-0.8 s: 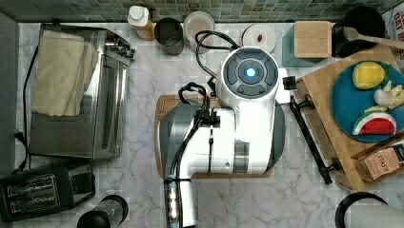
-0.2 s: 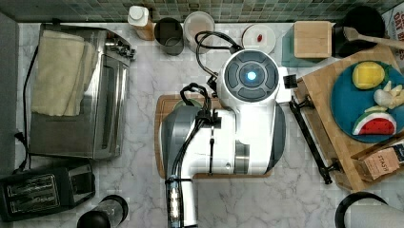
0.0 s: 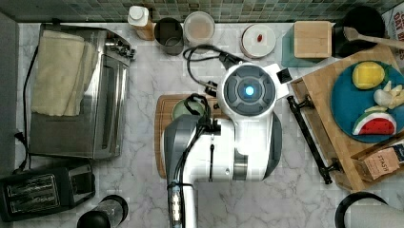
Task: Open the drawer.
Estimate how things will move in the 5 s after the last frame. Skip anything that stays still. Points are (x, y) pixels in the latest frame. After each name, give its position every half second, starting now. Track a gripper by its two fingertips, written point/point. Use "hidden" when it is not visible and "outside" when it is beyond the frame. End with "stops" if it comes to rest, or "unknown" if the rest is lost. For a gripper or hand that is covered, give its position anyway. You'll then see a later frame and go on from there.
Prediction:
wooden drawer with black handle: (355, 120) (355, 120) (355, 120) (355, 120) (355, 120) (355, 120) (355, 120) (355, 120) (352, 122) (346, 124) (326, 133)
gripper: (252, 106)/(221, 94) (260, 128)/(229, 129) (279, 133)/(250, 140) (303, 132)/(275, 143) (317, 134)/(291, 145) (321, 131)/(295, 142) (319, 135)/(293, 144) (316, 139)/(292, 148) (310, 141)/(288, 154) (302, 138)/(281, 152) (279, 147)/(255, 156)

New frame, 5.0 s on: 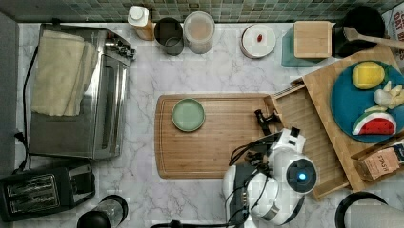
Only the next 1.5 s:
wooden drawer with black handle: (326, 133) (317, 137) (307, 142) (299, 145)
gripper: (279, 147)/(255, 156) (260, 156)/(237, 166) (251, 159)/(226, 164) (251, 160)/(225, 163)

